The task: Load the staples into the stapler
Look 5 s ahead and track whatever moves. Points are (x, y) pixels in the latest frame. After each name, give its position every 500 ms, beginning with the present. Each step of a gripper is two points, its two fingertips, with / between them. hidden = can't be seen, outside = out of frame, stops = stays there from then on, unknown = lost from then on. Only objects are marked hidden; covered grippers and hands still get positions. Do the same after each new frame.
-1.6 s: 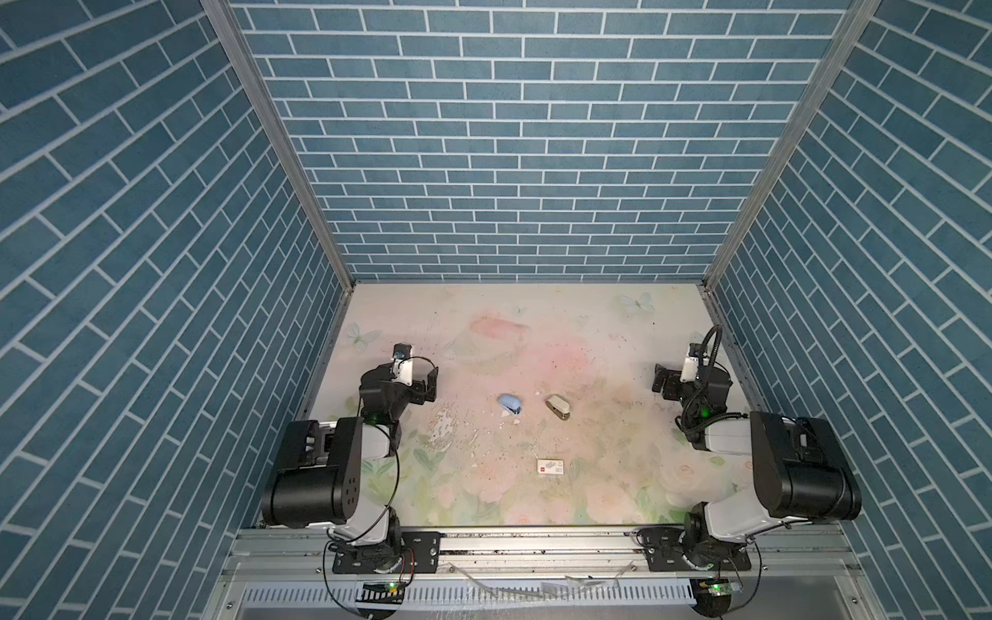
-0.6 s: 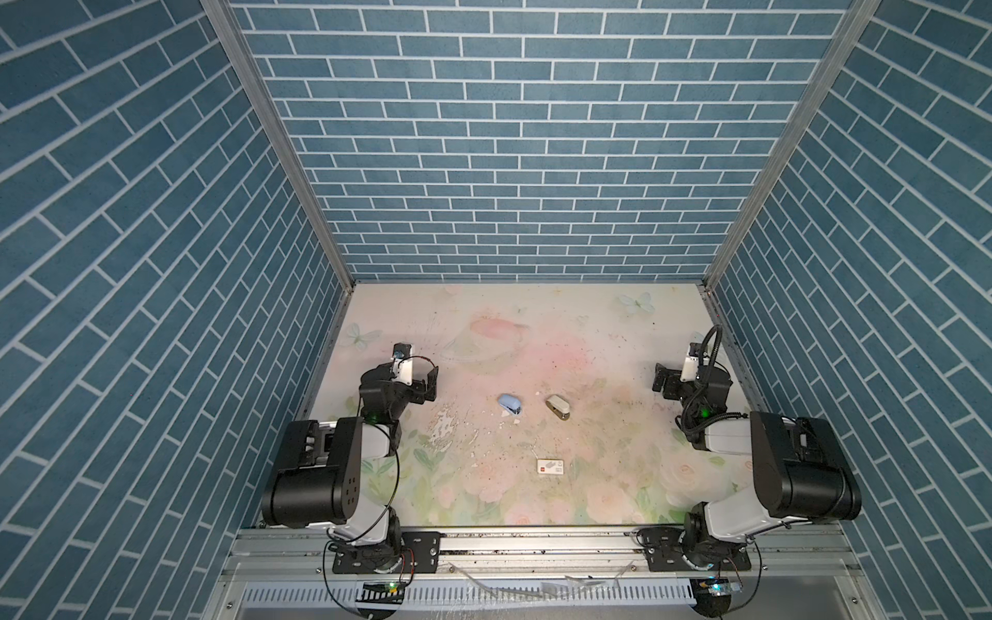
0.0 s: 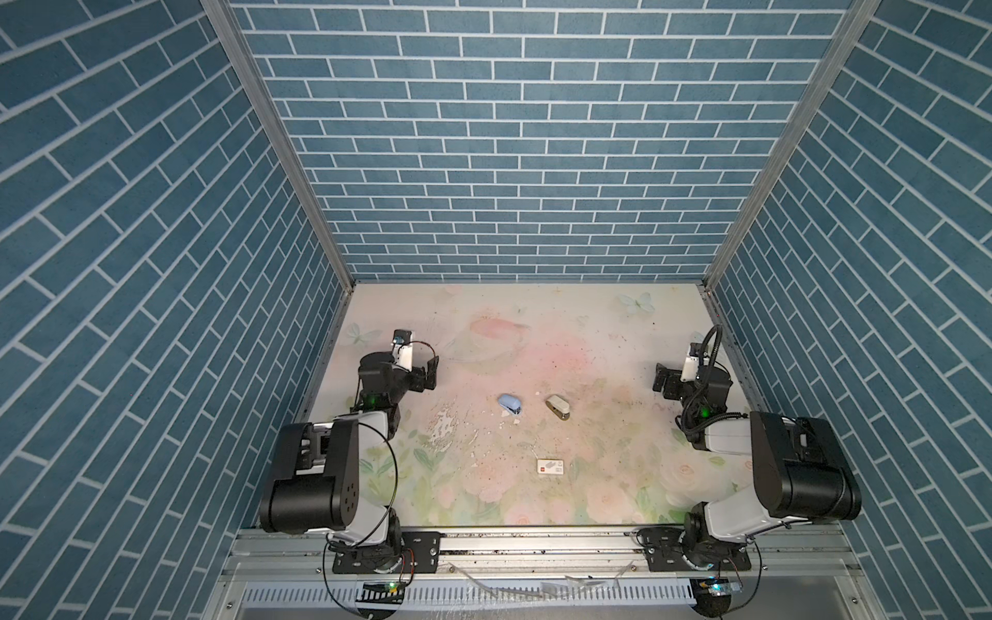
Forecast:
robot's left gripper: (402, 352)/(437, 359) (402, 330)/(438, 343) (421, 312)/(452, 331) (481, 356)/(499, 389) (519, 403)/(528, 437) (537, 439)/(542, 473) (542, 446)/(547, 477) (543, 450)/(547, 479) (546, 455)/(548, 478) (552, 457)/(554, 472) (559, 449)/(562, 472)
robot's right gripper: (658, 365)/(694, 369) (670, 336)/(707, 344) (645, 370)/(670, 384) (610, 412)/(630, 423) (596, 445)/(610, 455) (597, 442)/(607, 453) (609, 435)/(618, 447) (611, 438)/(619, 450) stops

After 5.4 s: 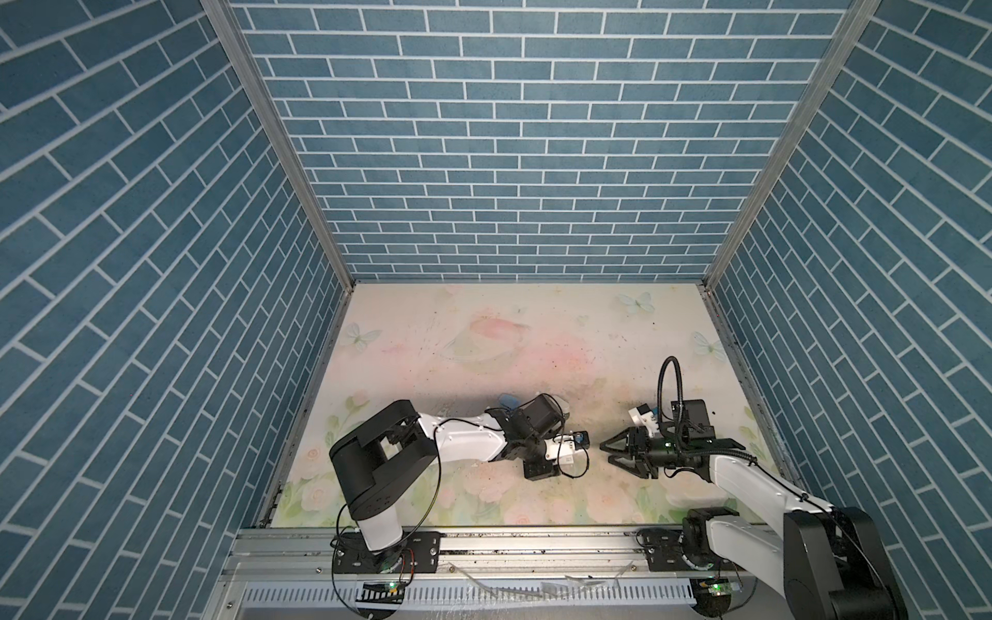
robot's right gripper: (601, 447)/(608, 458) (589, 447)/(596, 458) (580, 446)/(587, 455) (572, 449)/(578, 457) (565, 449)/(572, 456) (562, 449)/(569, 457) (560, 450)/(567, 458) (561, 452)/(568, 459) (561, 452)/(569, 459) stops

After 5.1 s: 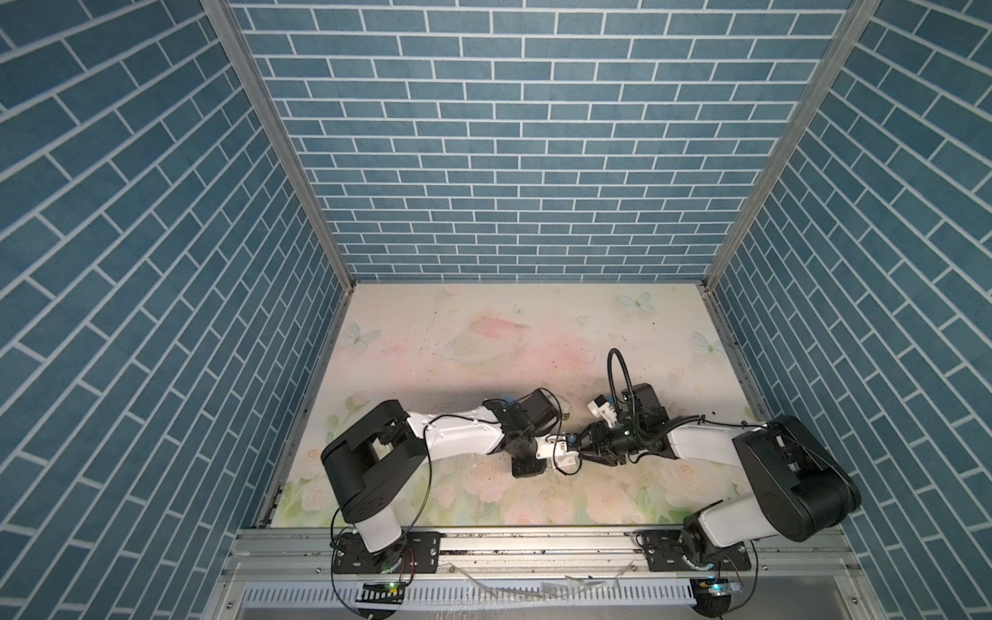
white staple box sleeve: (566, 457) (566, 457) (566, 457) (566, 457) (566, 457) (568, 457) (575, 457) (582, 457) stops
robot's right gripper: (569, 448)/(578, 455) (573, 453)/(580, 458) (571, 451)/(576, 455) (571, 454)/(574, 456) (573, 457)/(573, 457) (578, 457)/(578, 457) (585, 458)/(585, 458) (595, 457)/(596, 458) (594, 454)/(603, 458) (601, 435)/(609, 440) (599, 434)/(608, 439)

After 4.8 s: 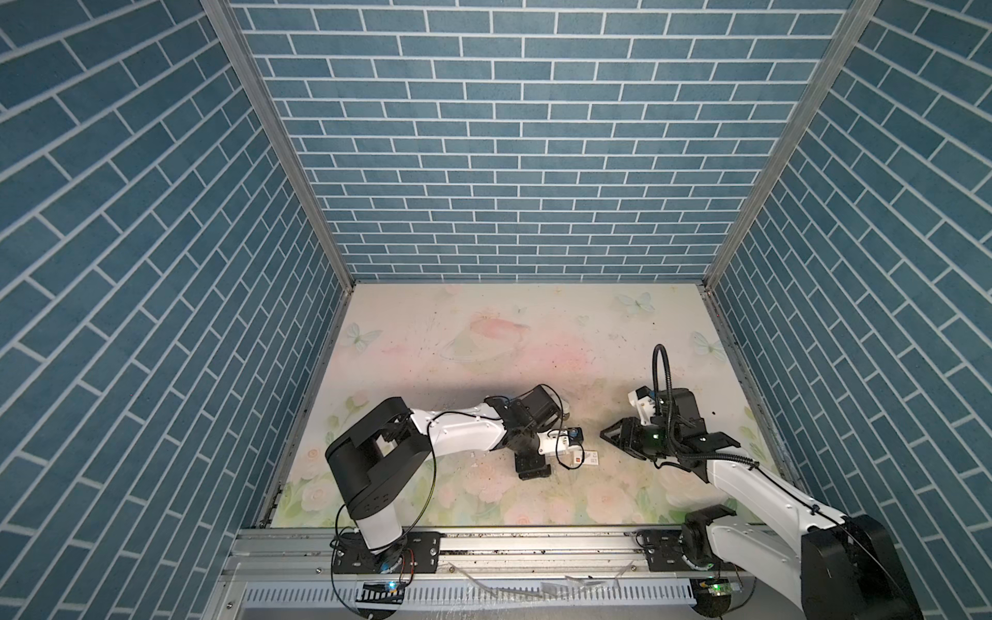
robot's left gripper: (543, 445)/(546, 475) (545, 441)/(550, 480) (551, 444)/(554, 483) (554, 443)/(557, 482) (554, 442)/(557, 481) (553, 440)/(557, 479) (548, 433)/(554, 471) (538, 437)/(543, 475) (532, 381)/(537, 420) (516, 387)/(513, 419) (512, 392)/(509, 412)
robot's right gripper: (601, 434)/(610, 439) (594, 433)/(601, 437) (581, 431)/(588, 434) (578, 439)/(583, 441) (577, 444)/(581, 445) (582, 446)/(582, 446) (585, 444)/(585, 444) (584, 440)/(588, 441) (590, 427)/(596, 429) (601, 425)/(608, 428) (607, 421)/(613, 423)

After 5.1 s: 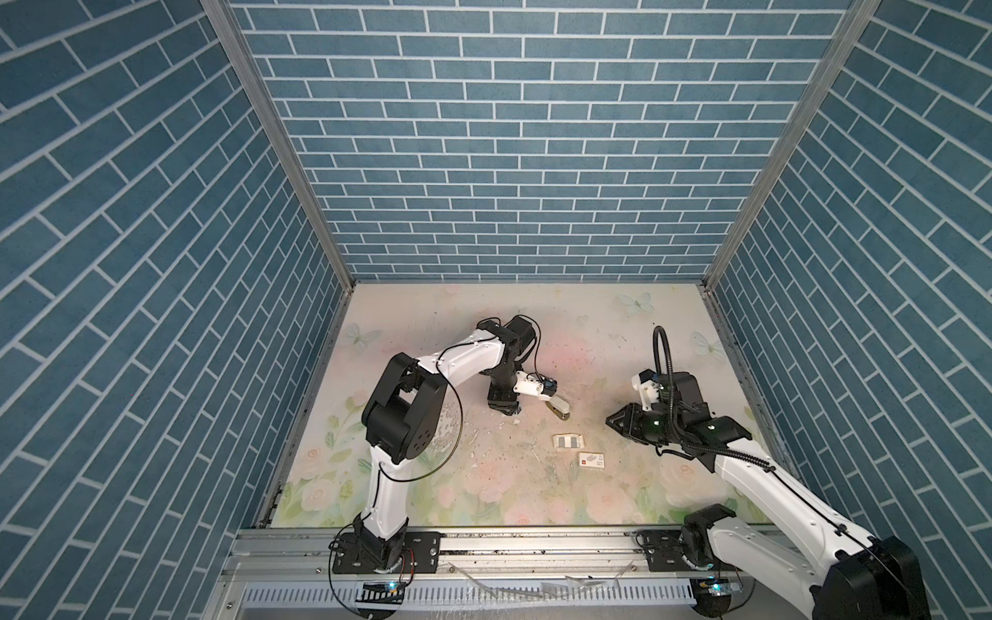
blue mini stapler: (510, 403) (510, 403) (511, 403) (513, 401) (514, 398) (516, 398) (521, 400) (525, 403) (527, 400) (527, 397) (528, 388)
robot's left gripper: (512, 393)/(509, 414) (514, 394)/(511, 410) (515, 398)/(513, 411) (514, 401)/(513, 411) (518, 394)/(518, 404) (519, 393)/(520, 403) (524, 399)/(524, 410) (527, 396)/(527, 407) (529, 392)/(530, 403) (530, 386)/(533, 397) (538, 370)/(542, 380)
robot's right gripper: (607, 421)/(613, 423) (607, 419)/(612, 421) (606, 418)/(611, 420) (606, 419)/(610, 421) (601, 406)/(606, 408) (567, 405)/(571, 407) (540, 400)/(544, 402) (534, 403)/(537, 404) (534, 403)/(538, 404) (532, 399)/(535, 400) (529, 396)/(532, 398)

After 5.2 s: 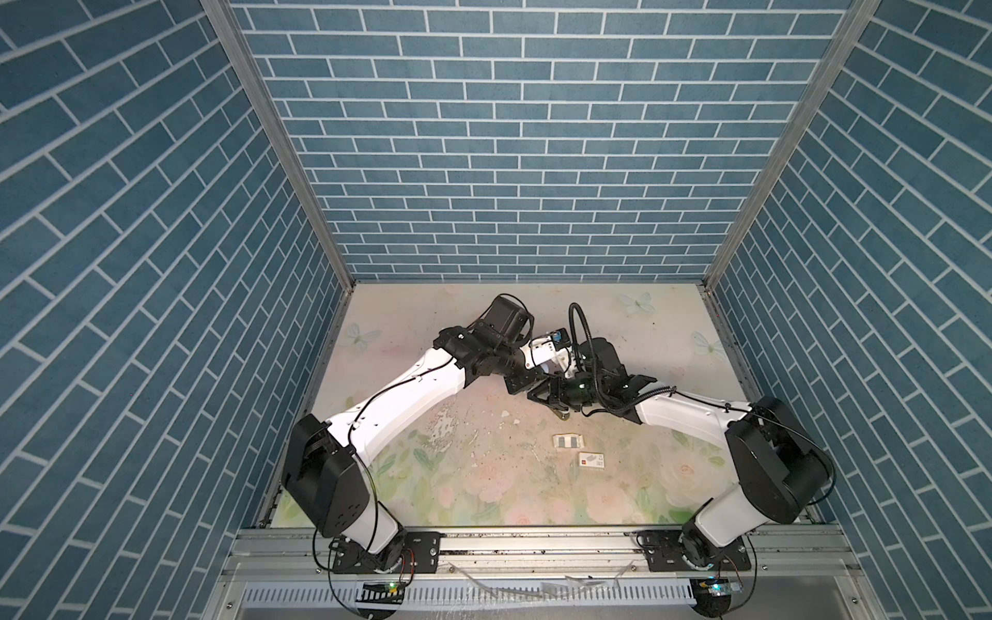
blue mini stapler: (529, 384) (526, 379) (532, 388) (540, 400) (545, 404) (545, 405) (544, 405) (557, 404) (579, 403) (601, 401) (606, 417)
robot's left gripper: (541, 366)/(544, 377) (531, 364)/(535, 374) (543, 373)/(546, 381) (550, 380)/(552, 387) (554, 382)/(555, 389) (556, 380)/(557, 386) (555, 379)/(556, 384) (555, 373)/(558, 387) (531, 346)/(542, 366) (504, 340)/(520, 366) (501, 349)/(517, 376)
robot's right gripper: (527, 396)/(530, 397) (541, 408)/(546, 410) (540, 402)/(546, 401) (545, 408)/(551, 405) (543, 401)/(547, 397) (538, 398)/(540, 394) (538, 396)/(540, 393) (537, 394)/(539, 392) (547, 393)/(550, 392) (592, 399)/(599, 398) (599, 411)/(607, 410)

